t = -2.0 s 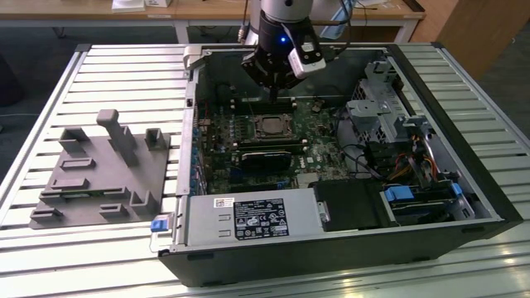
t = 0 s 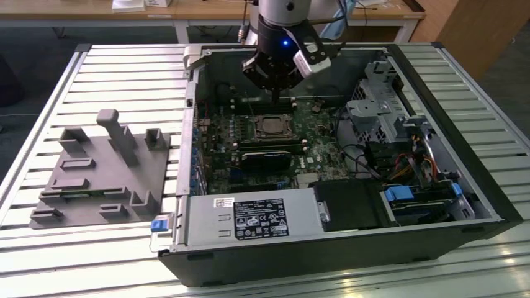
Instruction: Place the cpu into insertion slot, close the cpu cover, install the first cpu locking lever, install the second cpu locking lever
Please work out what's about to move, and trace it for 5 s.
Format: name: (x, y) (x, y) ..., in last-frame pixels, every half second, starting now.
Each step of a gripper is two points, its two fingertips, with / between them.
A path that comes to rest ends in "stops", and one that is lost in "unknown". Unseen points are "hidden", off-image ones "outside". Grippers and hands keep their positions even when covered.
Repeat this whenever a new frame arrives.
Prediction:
gripper: (273, 107)/(273, 107) (269, 107)/(268, 107) (263, 108)/(263, 108) (259, 109)/(259, 109) (256, 109)/(255, 109) (251, 110)/(251, 110) (249, 109)/(249, 109) (247, 109)/(247, 109) (245, 109)/(245, 109) (243, 108)/(243, 108) (242, 105)/(241, 105)

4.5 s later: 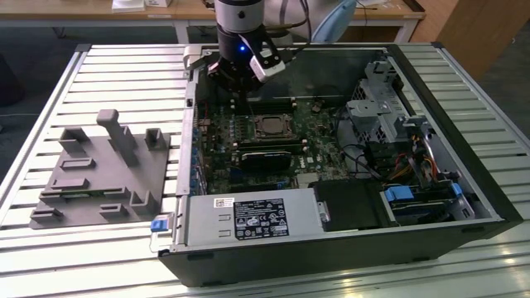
metal cpu locking lever: (251, 108) (251, 108) (251, 108) (251, 108) (256, 108) (261, 109) (266, 109) stops
gripper: (243, 108)/(243, 108) (242, 105)/(241, 105) (241, 104)/(241, 104) (243, 104)/(243, 104) (248, 104)/(247, 104) (252, 104)/(252, 104) (256, 104)/(256, 104) stops

